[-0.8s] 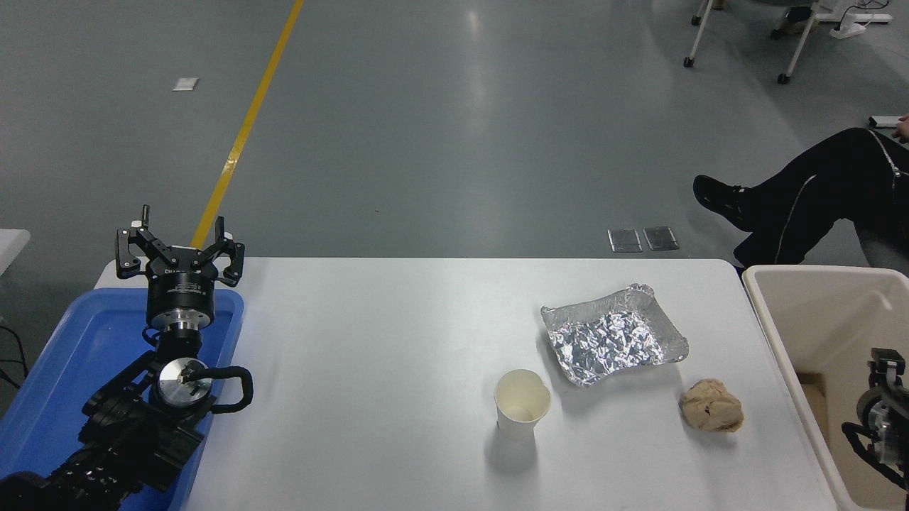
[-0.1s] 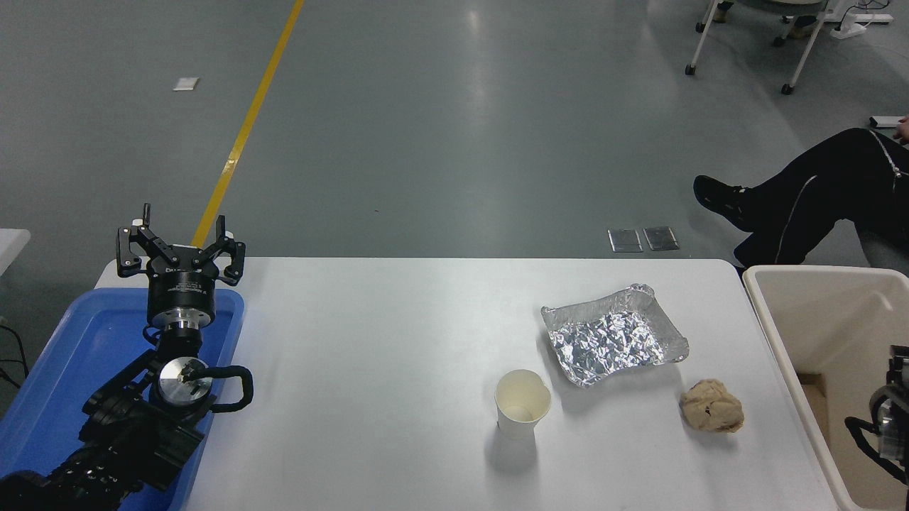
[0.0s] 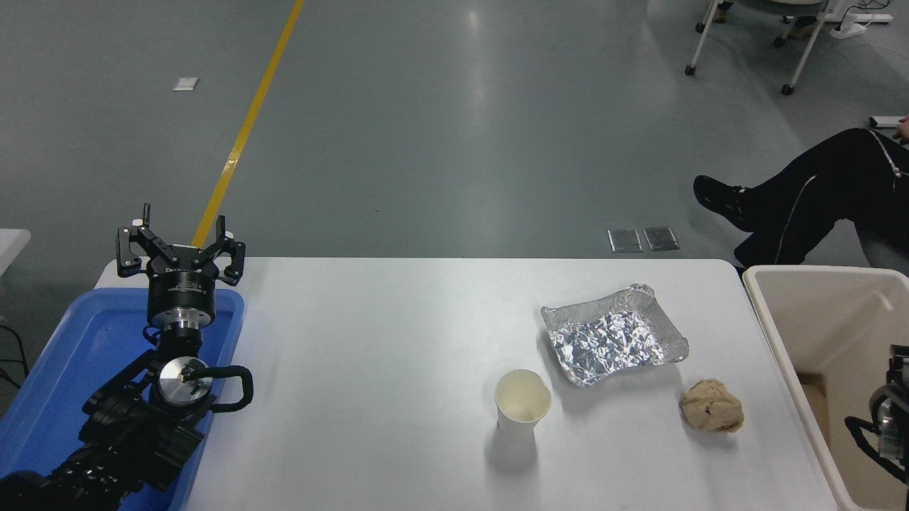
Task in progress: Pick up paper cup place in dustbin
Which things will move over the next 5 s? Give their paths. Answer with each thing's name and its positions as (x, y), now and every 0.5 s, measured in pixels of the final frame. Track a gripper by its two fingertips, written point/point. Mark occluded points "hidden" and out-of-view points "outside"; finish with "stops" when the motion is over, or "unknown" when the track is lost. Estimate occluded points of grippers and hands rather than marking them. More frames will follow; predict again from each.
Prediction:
robot's right gripper: (896, 361)/(892, 418) (875, 323)/(870, 379) (806, 224)/(829, 277) (718, 217)/(775, 254) (671, 255)/(749, 277) (667, 279)/(750, 298) (637, 312)/(708, 338) (562, 380)/(620, 413) (540, 406)/(590, 445) (532, 408)/(578, 447) (552, 433)/(552, 433)

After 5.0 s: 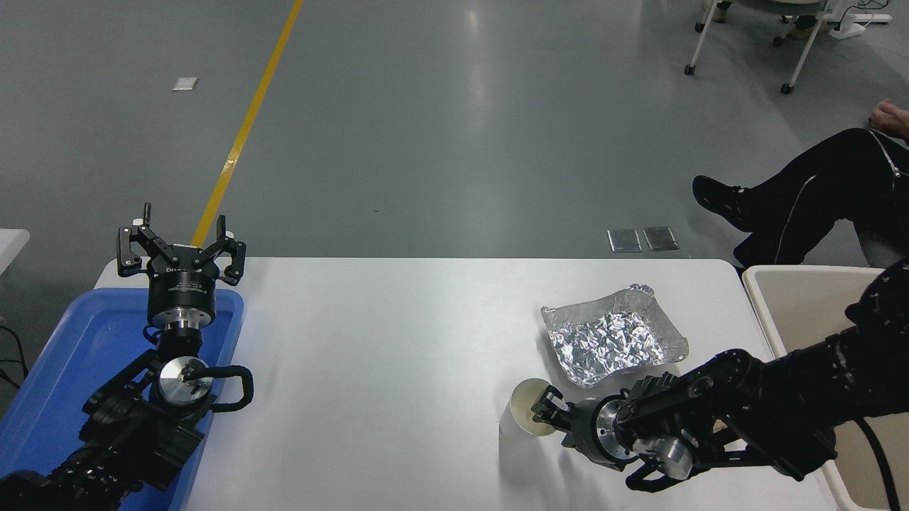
white paper cup: (533, 407) (566, 377) (604, 281) (642, 206) (703, 194) (788, 227) (869, 306) (870, 368) hidden hidden hidden
robot's right gripper: (552, 433)/(552, 433) (575, 400)/(575, 400) (635, 294)/(635, 294) (664, 216)/(664, 216) (723, 226)/(723, 226) (822, 255)/(822, 255) (897, 327)/(897, 327) (880, 371)/outside (866, 368)/outside (860, 310)/(906, 358) (742, 282)/(801, 314)

